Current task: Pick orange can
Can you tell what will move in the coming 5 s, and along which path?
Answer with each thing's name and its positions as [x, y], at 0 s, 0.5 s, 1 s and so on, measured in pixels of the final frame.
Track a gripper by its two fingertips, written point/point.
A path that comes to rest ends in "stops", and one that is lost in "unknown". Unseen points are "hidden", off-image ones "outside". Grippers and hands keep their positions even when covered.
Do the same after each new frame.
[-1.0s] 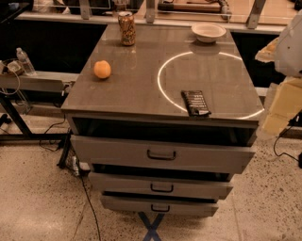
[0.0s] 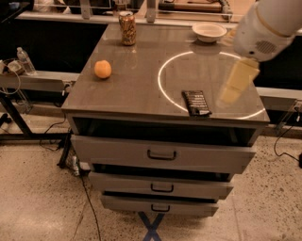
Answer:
robot gripper with yellow fingers: [220, 104]/[221, 41] [190, 84]/[198, 24] [169, 72]/[182, 12] [151, 61]/[170, 10] [133, 50]/[158, 8] [125, 45]/[151, 12] [120, 43]/[146, 16] [117, 43]/[140, 21] [115, 40]/[135, 22] [109, 38]/[129, 21] [109, 33]/[126, 22]

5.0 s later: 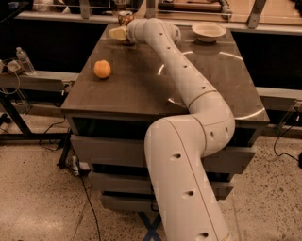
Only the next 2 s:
orange can: [127, 29] [127, 27] [128, 22] [135, 19] [143, 24]
robot gripper with yellow fingers: [109, 33]/[126, 22] [117, 28]/[125, 23] [119, 24]/[127, 18] [125, 21]/[133, 15] [132, 27]/[140, 20]

